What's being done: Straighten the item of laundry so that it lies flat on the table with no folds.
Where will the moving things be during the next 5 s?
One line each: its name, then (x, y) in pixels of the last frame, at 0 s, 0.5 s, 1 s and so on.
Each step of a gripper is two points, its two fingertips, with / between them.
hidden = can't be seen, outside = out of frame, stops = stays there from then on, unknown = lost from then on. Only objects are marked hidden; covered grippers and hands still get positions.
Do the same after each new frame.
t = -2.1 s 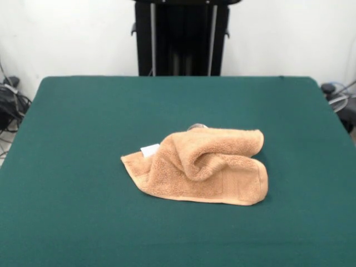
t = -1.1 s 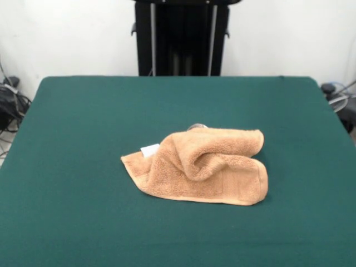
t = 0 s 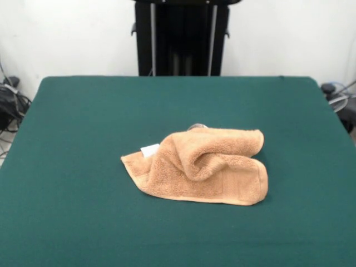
red robot gripper with black fingers: outside (227, 3)/(257, 1) (226, 7)/(255, 6) (234, 16)/(261, 14) (238, 17)/(265, 15) (234, 18)/(262, 16) (227, 25)/(254, 24) (213, 20)/(242, 16) (183, 20)/(214, 16) (176, 38)/(205, 34) (182, 64)/(209, 60)

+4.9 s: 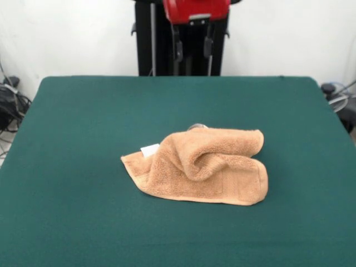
red robot gripper with black fingers: (179, 60)/(207, 57) (192, 78)/(219, 75) (216, 93)/(242, 90) (234, 104)/(260, 101) (233, 111)/(259, 110) (238, 111)/(264, 113) (255, 97)/(280, 105) (271, 82)/(296, 92) (264, 96)/(290, 108) (267, 105)/(295, 120) (271, 119)/(299, 137)

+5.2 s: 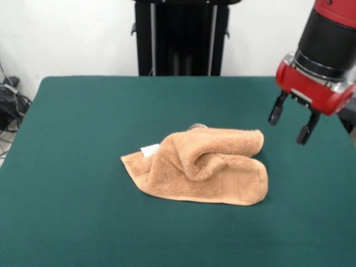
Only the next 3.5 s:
red robot gripper with black fingers: (272, 124)/(300, 144) (267, 130)/(294, 152) (256, 132)/(279, 159) (234, 136)/(254, 166) (206, 143)/(222, 174) (188, 153)/(203, 184) (187, 158)/(201, 188) (190, 162)/(202, 191)

